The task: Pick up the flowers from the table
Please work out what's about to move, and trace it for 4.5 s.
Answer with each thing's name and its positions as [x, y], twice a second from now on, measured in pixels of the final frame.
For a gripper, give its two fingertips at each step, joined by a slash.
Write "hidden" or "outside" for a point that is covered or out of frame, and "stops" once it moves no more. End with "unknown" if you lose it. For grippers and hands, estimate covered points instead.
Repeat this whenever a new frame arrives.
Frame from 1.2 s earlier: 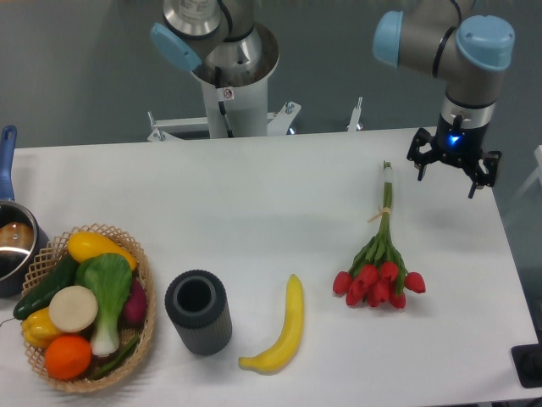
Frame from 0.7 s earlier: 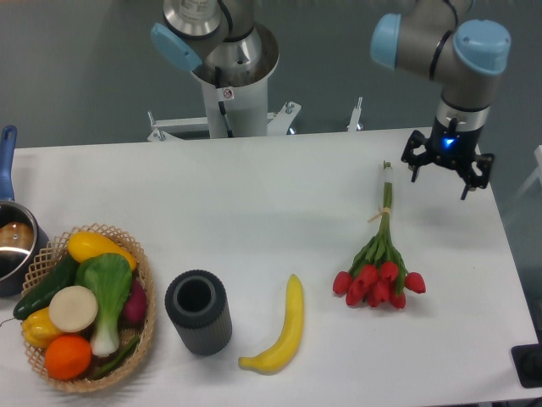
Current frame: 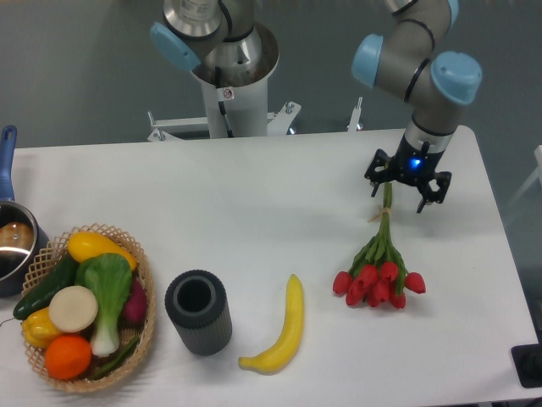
bouquet of red tulips: [381, 256] [381, 256] [381, 256] [381, 256] [381, 256] [376, 256] [386, 254] [397, 251] [387, 229] [355, 197]
gripper: [416, 208]/[375, 194] [408, 223]/[368, 207] [406, 235]/[366, 218] [399, 235]/[369, 222] [392, 234]/[374, 227] [389, 233]/[377, 228] [396, 230]/[385, 225] [413, 222]/[400, 218] [403, 209]/[386, 205] [359, 195]/[340, 187]

